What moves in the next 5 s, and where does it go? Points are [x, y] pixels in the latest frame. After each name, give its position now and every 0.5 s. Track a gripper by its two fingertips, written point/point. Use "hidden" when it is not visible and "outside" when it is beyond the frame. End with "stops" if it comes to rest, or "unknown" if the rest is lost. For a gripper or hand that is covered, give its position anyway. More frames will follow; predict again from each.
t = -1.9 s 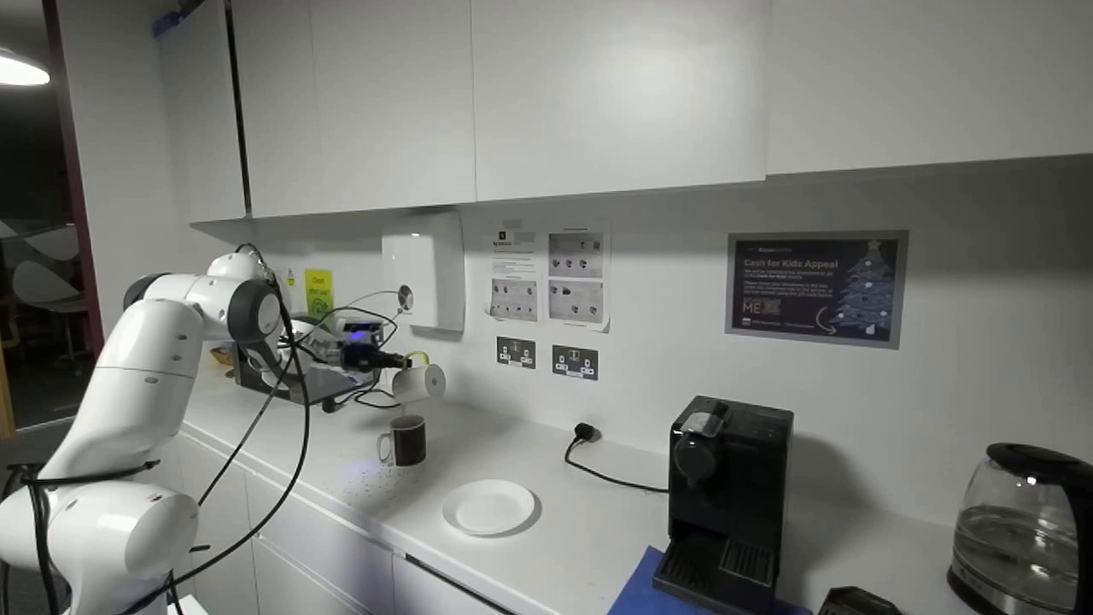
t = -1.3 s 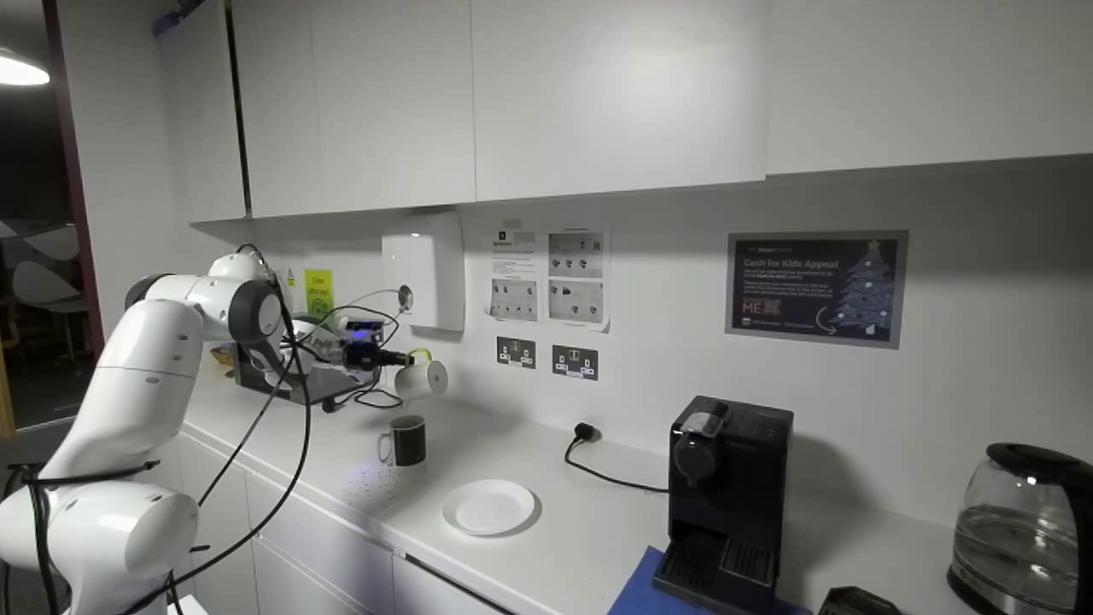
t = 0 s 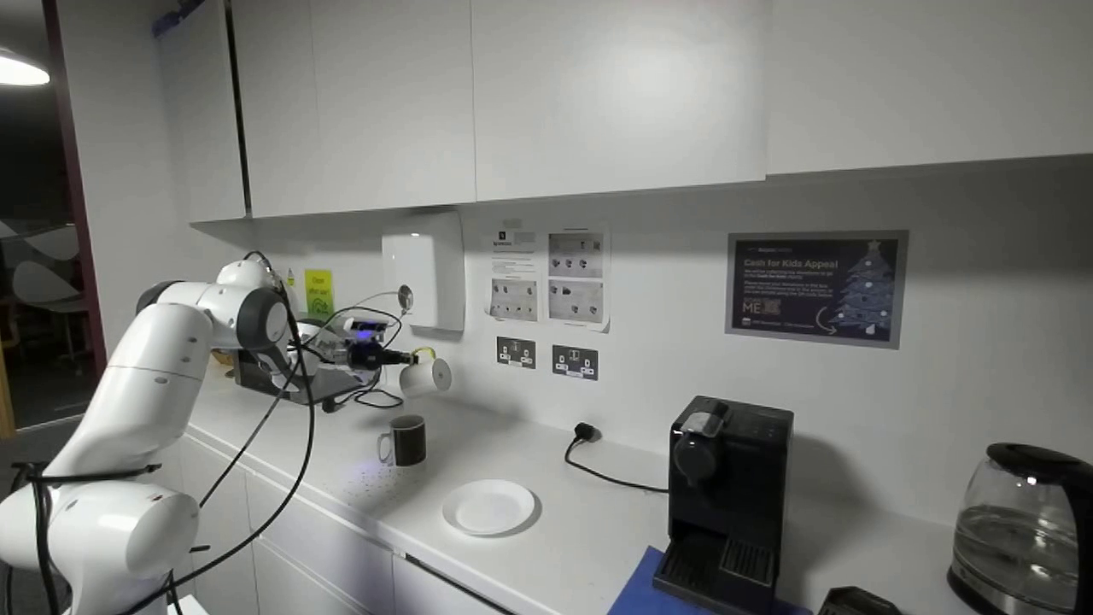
white mug with yellow handle: [425, 376] [425, 376] [425, 377] [423, 379] [421, 376] [422, 372] [425, 372] [431, 377] [437, 383] [444, 390] [446, 395]
gripper: [418, 359]/[413, 359] [417, 359]/[413, 359] [417, 359]/[413, 359] [414, 362]/[410, 363] [412, 358]/[408, 360] [413, 352]/[408, 354] [415, 350]/[410, 354] [424, 355]/[420, 359] [430, 363]/[425, 368] [438, 373]/[433, 378] [449, 381]/[444, 386]

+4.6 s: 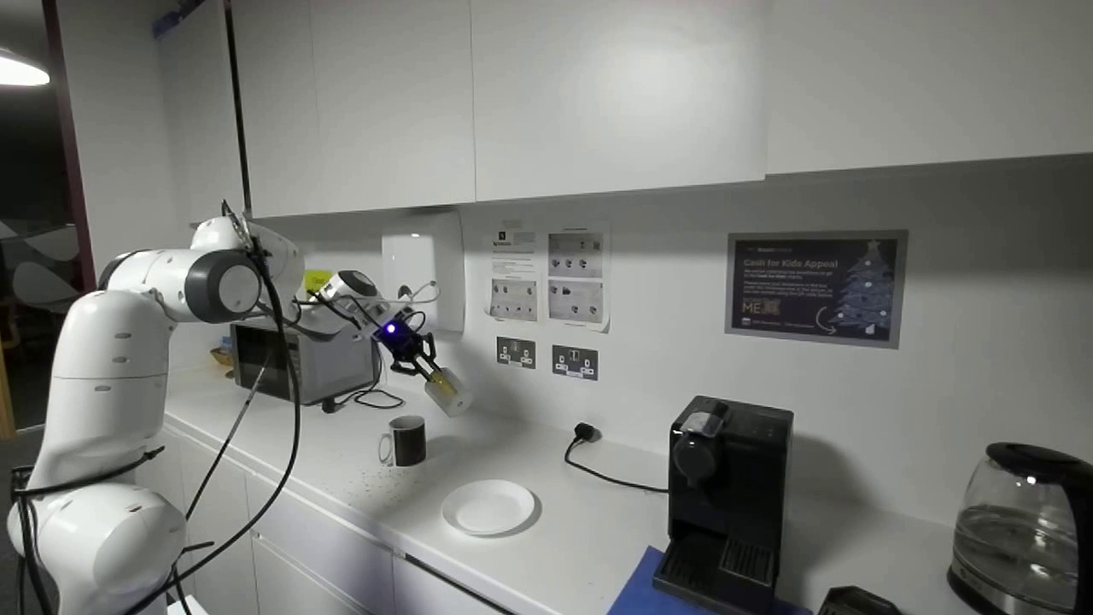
white mug with yellow handle: [446, 391] [446, 396] [446, 401] [447, 406] [454, 410] [451, 410] [447, 413] [446, 421] [449, 430] [454, 437] [456, 438]
gripper: [441, 375]/[435, 380] [450, 383]/[445, 388] [443, 391]/[437, 395] [439, 402]/[433, 405] [445, 408]/[439, 410] [441, 407]/[436, 408] [439, 411]/[434, 411] [438, 419]/[432, 418] [441, 429]/[435, 429] [446, 437]/[440, 436] [451, 436]/[445, 436]

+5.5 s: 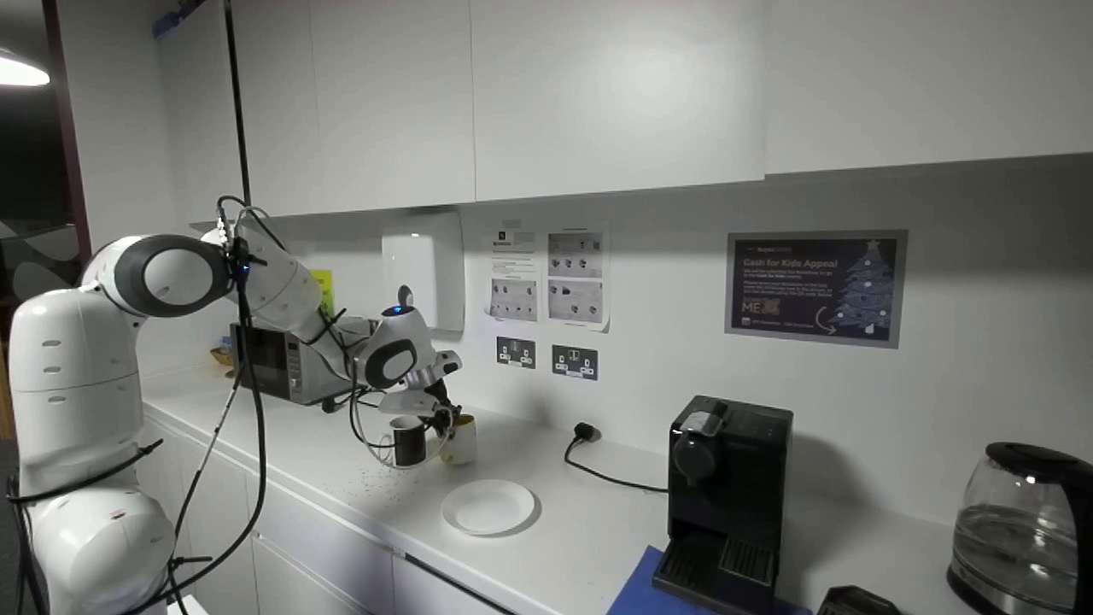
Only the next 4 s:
gripper: [451, 438]/[445, 438] [450, 441]/[444, 441] [456, 439]/[443, 438] [460, 430]/[431, 429] [441, 406]/[410, 407] [406, 391]/[374, 391] [379, 386]/[346, 387] [370, 378]/[339, 380] [371, 379]/[339, 381]

